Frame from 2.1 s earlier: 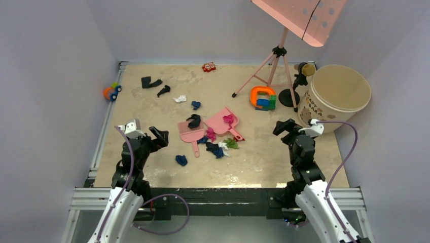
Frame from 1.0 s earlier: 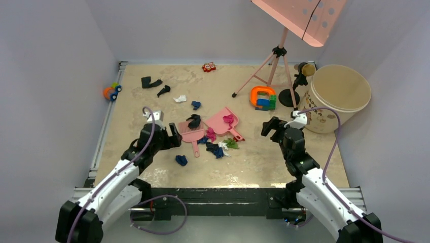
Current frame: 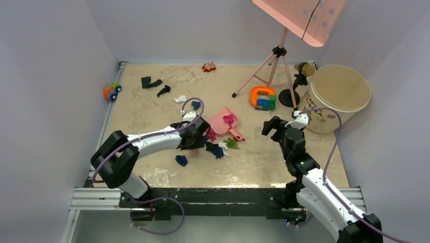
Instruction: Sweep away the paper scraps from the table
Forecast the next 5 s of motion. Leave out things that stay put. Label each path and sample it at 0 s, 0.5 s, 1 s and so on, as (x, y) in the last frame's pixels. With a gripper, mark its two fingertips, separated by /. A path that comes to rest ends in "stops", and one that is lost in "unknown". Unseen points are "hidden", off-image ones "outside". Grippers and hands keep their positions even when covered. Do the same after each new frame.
pink hand brush: (192, 134) (192, 129) (197, 121) (212, 119) (224, 118) (225, 121) (224, 123) (221, 123) (223, 120) (238, 111) (253, 103)
curled black scrap: hidden hidden (190, 109) hidden hidden hidden hidden hidden hidden hidden (194, 116)
robot's left gripper: (188, 145)/(199, 144) (191, 146)/(194, 145) (191, 136)/(195, 135) (212, 133)/(215, 131) (222, 134)/(224, 132) (223, 136)/(225, 135) (214, 137)/(217, 137) (213, 137)/(216, 138) (209, 136)/(218, 137) (217, 126)/(223, 124) (235, 119)/(235, 116)
robot's right gripper: (265, 122)/(282, 127) (265, 122)/(283, 126) (250, 121)/(265, 121) (231, 127)/(242, 124) (227, 115)/(238, 114) (225, 117)/(239, 117) (222, 122)/(235, 120) (225, 128)/(230, 127) (231, 124)/(231, 124) (251, 116)/(252, 116) (253, 114)/(253, 114)

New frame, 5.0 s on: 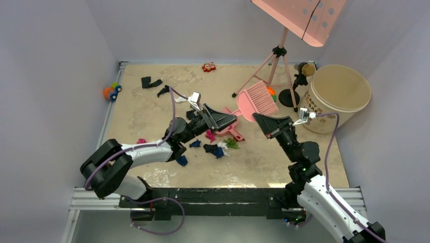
pink hand brush: (255, 102) (258, 103) (256, 102) (239, 103) (175, 105) (148, 121) hidden hidden (129, 117) hidden (166, 137)
pink dustpan: (224, 124) (224, 124) (224, 124) (224, 124) (224, 124) (224, 124) (224, 124) (227, 125) (235, 132) (279, 141) (290, 152)
twisted magenta scrap: hidden (228, 120) (228, 120) (228, 120) (228, 120) (228, 120) (228, 120) (233, 121) (239, 126) hidden hidden
round magenta scrap: (142, 146) (142, 146) (142, 146) (142, 146) (142, 146) (142, 146) (142, 146) (142, 146) (142, 146) (147, 148) (163, 155)
robot's left gripper: (235, 119)/(236, 116) (236, 115)/(236, 113) (236, 115)/(236, 114) (221, 114)/(221, 114) (164, 117)/(165, 117) (141, 129)/(143, 129) (138, 127)/(140, 127) (133, 125)/(134, 125) (130, 124)/(132, 124) (147, 132)/(148, 132) (166, 133)/(167, 133)
robot's right gripper: (254, 114)/(254, 114) (257, 114)/(257, 114) (256, 113)/(256, 113) (251, 113)/(259, 113) (236, 123)/(250, 119) (228, 138)/(240, 133) (230, 137)/(237, 133) (237, 132)/(238, 131) (244, 138)/(245, 137) (252, 130)/(252, 130) (251, 128)/(266, 126)

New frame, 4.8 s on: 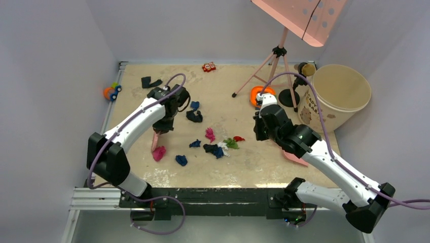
pink hand brush: (156, 139) (186, 134) (173, 122) (169, 125) (167, 125) (167, 125) (166, 124) (164, 126) stops
pink dustpan: (290, 152) (290, 152) (292, 152) (293, 152) (294, 151) (288, 142) (237, 116) (223, 113) (217, 112) (219, 111) (221, 110)
round magenta scrap: (159, 154) (171, 158) stops
robot's left gripper: (158, 133)/(159, 133) (182, 130)/(183, 130) (168, 123)/(169, 123) (163, 127)/(164, 127) (162, 126)/(163, 126) (162, 126)/(163, 126) (161, 126)/(162, 126) (159, 125)/(160, 125) (159, 128)/(160, 128) stops
robot's right gripper: (255, 129)/(255, 129) (260, 129)/(276, 138) (261, 134)/(265, 148) (271, 127)/(271, 142) (276, 139)/(276, 145) (274, 137)/(274, 141) (234, 134)/(238, 135) (230, 127)/(233, 125) (222, 125)/(238, 116) (226, 118)/(242, 109) (224, 120)/(238, 115)

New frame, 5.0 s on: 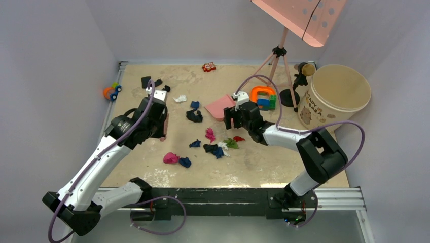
pink hand brush: (164, 128) (164, 128) (164, 129) hidden hidden hidden hidden hidden hidden hidden (183, 99)
pink dustpan: (221, 110) (221, 110) (221, 110) (221, 110) (220, 111) (229, 110) (241, 109) (254, 109) stops
large black scrap: (150, 83) (150, 83) (150, 83) (150, 83) (150, 83) (150, 83) (150, 83) (150, 83) (161, 92) (170, 101) (180, 111)
small black scrap: (163, 91) (163, 91) (163, 91) (163, 91) (163, 91) hidden hidden hidden hidden hidden (198, 108)
curled black scrap: (194, 116) (194, 116) (194, 116) (194, 116) (194, 116) (194, 116) (194, 116) (194, 116) (196, 118) (198, 120) (201, 123)
white scrap: (180, 99) (180, 99) (180, 99) (180, 99) (180, 99) (180, 99) (180, 99) (180, 99) (187, 102) (195, 106) (203, 110)
blue scrap: (195, 105) (195, 105) (195, 105) (195, 105) (195, 105) (195, 105) (195, 105) (195, 105) (199, 107) (205, 109) (210, 111)
robot's left gripper: (159, 129)/(160, 129) (160, 130)/(161, 130) (160, 130)/(161, 130) (159, 130)/(160, 130) (159, 129)/(160, 130) (150, 111)/(151, 111) (153, 75)/(154, 75) (160, 83)/(161, 84) (179, 98)/(180, 98) (170, 71)/(171, 72) (181, 94)/(182, 95)
robot's right gripper: (224, 119)/(238, 114) (225, 121)/(237, 117) (226, 122)/(235, 118) (225, 121)/(233, 117) (228, 121)/(231, 119) (236, 125)/(240, 123) (246, 122)/(250, 121) (257, 125)/(262, 124) stops

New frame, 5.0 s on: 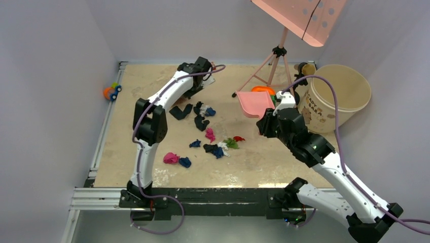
pink hand brush: (183, 99) (188, 120) (156, 133) (162, 161) (184, 163) (206, 163) (220, 165) (213, 143) (223, 134) (253, 132) (237, 130)
pink dustpan: (255, 107) (253, 108) (253, 107) (251, 108) (254, 109) (259, 111) (262, 112) (262, 112) (263, 110) (281, 108) (282, 107)
large black scrap: (181, 111) (197, 135) (197, 136) (197, 136) (197, 136) (197, 136) (197, 136) (196, 134) (193, 129) stops
small black scrap: (198, 108) (208, 119) (208, 119) (208, 119) (209, 119) (209, 119) hidden hidden hidden (206, 112) (206, 112)
curled black scrap: (201, 123) (210, 128) (210, 128) (210, 128) (210, 128) (210, 128) (210, 128) (208, 125) (206, 121) stops
crumpled blue scrap: (185, 162) (185, 162) (185, 162) (185, 162) (200, 157) (217, 152) (227, 148) hidden hidden (215, 137) (214, 136)
small blue scrap: (196, 144) (197, 147) (197, 147) (197, 147) hidden hidden hidden hidden (206, 128) stops
dark navy scrap: (214, 150) (214, 150) (214, 150) (214, 150) (216, 147) (217, 142) (219, 139) (224, 131) (225, 122) (225, 125) (223, 126)
crumpled white scrap: (224, 148) (224, 148) (224, 148) (224, 148) (226, 146) (229, 144) (231, 143) (230, 138) (230, 136) (230, 135) (224, 134)
green scrap: (231, 143) (231, 143) (231, 143) (231, 143) (234, 143) (238, 142) (241, 142) (241, 142) (241, 142) (241, 142) (232, 144)
magenta scrap: (210, 134) (216, 138) (216, 138) (216, 138) (217, 135) (219, 132) (220, 130) (219, 125) (220, 121) stops
twisted magenta scrap: (265, 129) hidden hidden hidden hidden hidden (265, 129) (265, 129) (265, 129) (266, 128) (254, 125)
round magenta scrap: (171, 158) (171, 158) (171, 158) (171, 158) (188, 154) (204, 149) (215, 146) (207, 139) (189, 142) stops
robot's left gripper: (182, 96)/(183, 97) (187, 114)/(188, 114) (159, 126)/(161, 126) (165, 151)/(166, 151) (198, 140)/(199, 140) (199, 141)/(200, 141) (209, 153)/(210, 153) (208, 133)/(209, 134) (216, 126)/(216, 126) (244, 123)/(245, 123) (224, 121)/(225, 121)
robot's right gripper: (258, 123)/(263, 122) (256, 123)/(261, 123) (256, 123)/(261, 123) (254, 123)/(258, 123) (255, 127)/(260, 127) (263, 128)/(268, 128) (264, 127)/(269, 127) (264, 127)/(269, 127) (265, 125)/(270, 125) (279, 123)/(284, 124) (279, 123)/(284, 125)

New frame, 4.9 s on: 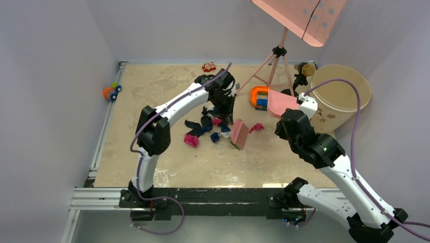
pink hand brush: (239, 133) (234, 122) (254, 119) (235, 121) (222, 109) (208, 97) (198, 91) (206, 108) (205, 115) (203, 119) (201, 117)
pink dustpan: (282, 107) (282, 107) (281, 108) (273, 113) (257, 132) (241, 151) (227, 164) (222, 151) (221, 143) (222, 137) (229, 133)
small black scrap: (206, 112) (206, 112) (205, 111) (205, 111) (204, 111) (203, 111) (203, 111) (209, 118) (213, 118) (217, 117) (219, 118)
curled black scrap: (206, 121) (206, 121) (206, 121) (206, 121) (205, 121) (204, 121) (204, 121) (206, 124) (208, 127) (208, 131) (213, 126)
white scrap: (211, 108) hidden (210, 108) hidden hidden hidden (206, 107) hidden hidden hidden (210, 134)
blue scrap: (217, 111) (217, 111) (217, 111) (216, 111) (215, 110) (214, 109) (213, 109) (219, 114) (224, 115) (228, 116) (230, 115)
small blue scrap: (206, 128) (205, 128) (205, 128) (205, 128) (205, 128) (205, 128) (205, 128) (204, 130) (200, 134) (196, 138) (196, 138)
crumpled white scrap: (226, 134) (217, 132) (216, 132) (216, 132) (216, 132) (215, 132) (214, 132) (214, 133) (216, 132) (218, 130) (229, 129)
green scrap: (236, 144) (220, 144) (219, 144) (219, 144) (219, 144) (219, 144) (219, 144) (215, 142) (217, 139) (220, 135) (231, 136)
red scrap: hidden (224, 134) (224, 134) (224, 134) (224, 135) (224, 136) (224, 137) hidden hidden hidden (236, 124)
magenta scrap: (217, 121) (216, 119) (216, 119) (216, 119) (215, 118) (214, 118) (214, 118) (221, 121) (223, 122) (224, 124) (230, 123)
twisted magenta scrap: (257, 128) (245, 119) (243, 119) hidden hidden hidden (230, 117) (235, 118) (238, 118) stops
robot's left gripper: (231, 123)/(232, 123) (223, 114)/(224, 114) (247, 112)/(247, 112) (226, 115)/(226, 114) (210, 107)/(211, 107) (198, 84)/(199, 85) (199, 86)/(200, 87) (205, 103)/(206, 104) (206, 116)/(206, 117) (201, 111)/(202, 112) (195, 110)/(196, 110)
robot's right gripper: (279, 123)/(285, 125) (280, 123)/(285, 125) (279, 124)/(284, 126) (271, 127)/(277, 128) (258, 137)/(263, 137) (243, 156)/(248, 154) (239, 174)/(244, 172) (232, 166)/(237, 164) (227, 157)/(231, 155) (229, 154)/(233, 152) (237, 152)/(242, 150)

